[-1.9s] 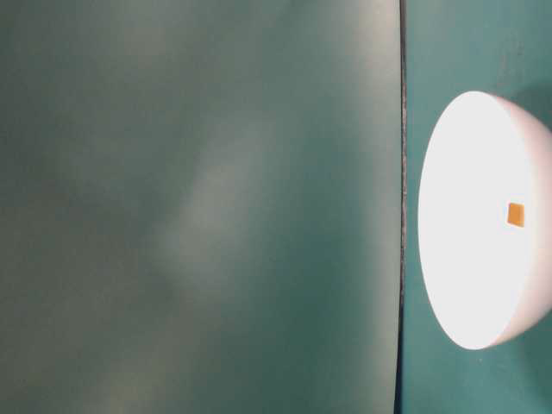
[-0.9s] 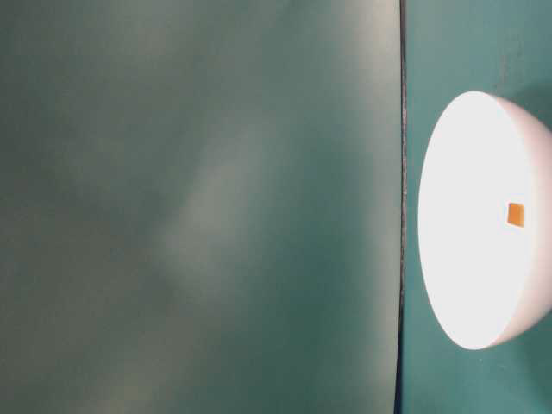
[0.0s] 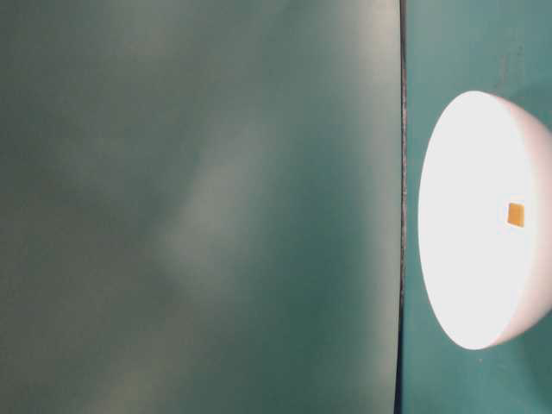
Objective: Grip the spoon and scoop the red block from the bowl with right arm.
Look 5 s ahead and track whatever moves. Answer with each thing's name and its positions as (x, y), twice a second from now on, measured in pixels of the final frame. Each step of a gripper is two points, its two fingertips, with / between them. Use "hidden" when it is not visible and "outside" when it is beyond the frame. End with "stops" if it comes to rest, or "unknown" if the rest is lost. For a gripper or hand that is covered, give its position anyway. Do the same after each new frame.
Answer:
red plastic spoon: hidden hidden hidden hidden hidden (516, 30) (401, 83) (358, 117) (406, 131) (451, 134) (474, 170)
small red block: (517, 215) (517, 215) (517, 215) (517, 215) (517, 215) (517, 215) (517, 215) (517, 215) (517, 215) (517, 215) (518, 246)
robot's right gripper: outside outside outside outside outside outside outside outside/(274, 21) (326, 89)/(331, 88) (367, 96)/(362, 93) (397, 125)/(388, 119)

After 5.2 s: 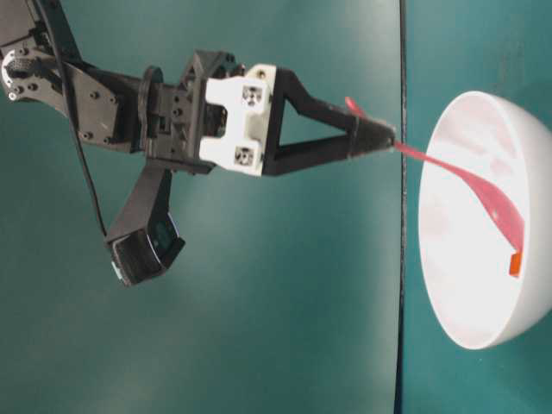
red plastic spoon: (480, 192) (482, 202) (485, 213) (487, 220) (495, 192) (506, 158) (508, 162) (485, 185) (401, 198) (286, 181) (223, 175)
small red block: (518, 265) (515, 275) (512, 284) (509, 293) (517, 266) (527, 226) (522, 228) (492, 246) (400, 258) (283, 237) (221, 226)
white bowl: (492, 220) (491, 222) (491, 224) (490, 229) (491, 231) (493, 223) stops
robot's right gripper: (396, 151)/(387, 142) (409, 159)/(397, 153) (405, 183)/(394, 174) (426, 182)/(411, 174) (452, 145)/(433, 141) (468, 90)/(447, 95) (481, 71)/(458, 78) (457, 106)/(438, 109) (373, 111)/(367, 114) (243, 69)/(256, 79) (152, 68)/(176, 79)

